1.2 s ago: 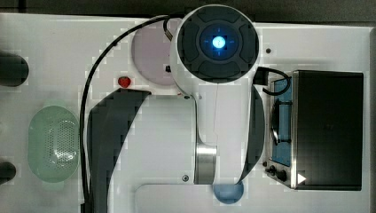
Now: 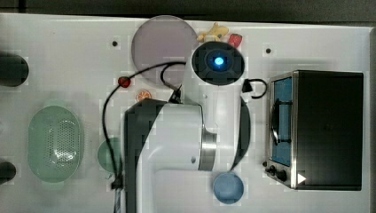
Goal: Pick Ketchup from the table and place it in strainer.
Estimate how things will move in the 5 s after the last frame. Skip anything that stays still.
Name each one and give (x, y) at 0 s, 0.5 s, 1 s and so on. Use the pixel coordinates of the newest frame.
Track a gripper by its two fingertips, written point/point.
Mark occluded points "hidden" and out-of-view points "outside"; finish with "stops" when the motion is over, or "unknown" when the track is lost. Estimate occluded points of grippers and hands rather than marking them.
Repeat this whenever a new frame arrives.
red ketchup bottle: hidden hidden hidden (189, 121) (180, 111) (170, 101) (160, 91) (76, 118) (67, 130) (62, 142) (58, 152)
gripper: (212, 128)/(182, 113) (205, 133)/(177, 132) (204, 117)/(178, 120) (199, 129)/(175, 132) (196, 123)/(179, 125) (203, 128)/(183, 130) (174, 104)/(148, 106) (82, 129)/(57, 131) (43, 165)/(14, 164) (59, 158)/(29, 152) (98, 139)/(67, 121)

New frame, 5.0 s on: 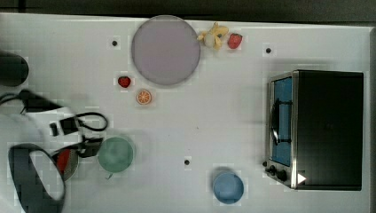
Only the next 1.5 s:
gripper: (94, 141)/(63, 125) (193, 120)/(169, 86) (232, 147)/(214, 110) (217, 144)/(197, 109)

